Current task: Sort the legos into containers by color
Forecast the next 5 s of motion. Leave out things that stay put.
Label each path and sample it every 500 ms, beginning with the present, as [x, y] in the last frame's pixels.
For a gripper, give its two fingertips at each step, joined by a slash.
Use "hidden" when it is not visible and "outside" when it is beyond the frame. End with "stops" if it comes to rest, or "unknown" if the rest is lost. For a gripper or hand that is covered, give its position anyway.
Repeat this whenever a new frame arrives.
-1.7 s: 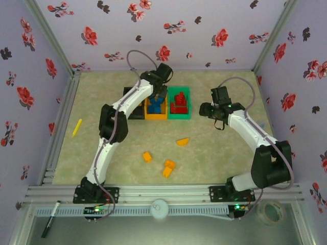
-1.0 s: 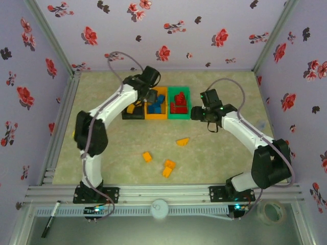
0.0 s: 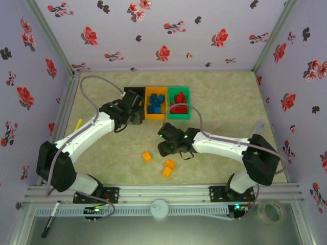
small yellow lego brick: [147, 157] hidden hidden hidden hidden [136, 107] [136, 108] stops
robot's left gripper: [126, 116]/[138, 116] [113, 119]/[125, 118] [111, 121]/[123, 120] [110, 121]/[122, 120] [108, 126]/[119, 124] [108, 129]/[119, 127] [117, 133]/[128, 133] [143, 157]/[154, 160] [161, 168]/[171, 173] [164, 171]/[171, 175] [160, 168]/[166, 171]
robot's right gripper: [163, 149]/[174, 145] [142, 157]/[153, 152] [144, 158]/[151, 154] [145, 149]/[150, 146] [139, 110]/[144, 109] [131, 99]/[138, 97] [138, 104]/[147, 102] [155, 103]/[165, 101] [161, 106]/[171, 105] [163, 107]/[173, 105] [168, 106]/[178, 105]

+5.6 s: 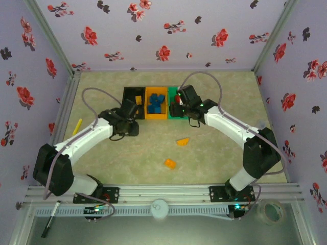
robot's left gripper: [130, 131]/[135, 131] [123, 98]/[129, 98] [127, 93]/[133, 92] [125, 95]/[133, 94] [125, 117]/[134, 116] [122, 122]/[132, 121] [122, 122]/[132, 122] [122, 124]/[132, 124] [118, 123]/[128, 123] [113, 126]/[124, 125] [112, 128]/[122, 127]
robot's right gripper: [173, 110]/[183, 109] [174, 118]/[184, 117] [168, 124]/[178, 122] [168, 129]/[178, 126] [166, 152]/[175, 146] [164, 162]/[173, 155] [166, 164]/[173, 159] [165, 159]/[170, 156] [150, 124]/[155, 122] [137, 102]/[142, 100] [128, 93]/[135, 91]

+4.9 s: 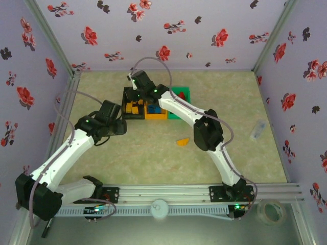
curved yellow lego piece: [182, 141] [182, 141] [182, 141] [182, 141] [182, 141] [182, 141] hidden hidden hidden [132, 100] [131, 104]
robot's left gripper: [112, 127]/[123, 126] [112, 128]/[122, 127] [123, 129]/[134, 130] [157, 129]/[166, 133] [177, 132]/[185, 138] [180, 139]/[187, 145] [181, 142]/[185, 145] [169, 131]/[172, 133] [134, 103]/[138, 104] [129, 95]/[134, 95] [124, 92]/[134, 92]
robot's right gripper: [130, 93]/[135, 91] [130, 95]/[138, 92] [156, 96]/[165, 94] [191, 101]/[201, 102] [203, 103]/[214, 105] [204, 104]/[214, 106] stops

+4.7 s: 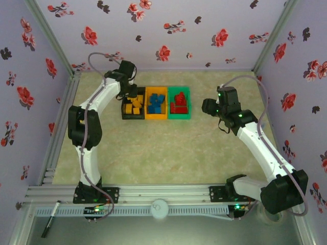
robot's left gripper: [128, 94]/[133, 94] [123, 92]/[134, 92] [110, 79]/[128, 79] [103, 84]/[123, 84] [87, 102]/[108, 101] [79, 124]/[98, 119] [88, 120]/[106, 117] [88, 116]/[105, 113] stops
robot's right gripper: [206, 104]/[217, 106] [206, 104]/[217, 106] [205, 104]/[221, 108] [207, 104]/[225, 108] [221, 102]/[240, 109] [226, 106]/[245, 113] [227, 106]/[246, 113] [229, 107]/[248, 113] [228, 111]/[246, 116] [224, 112]/[240, 117] [220, 112]/[236, 115]

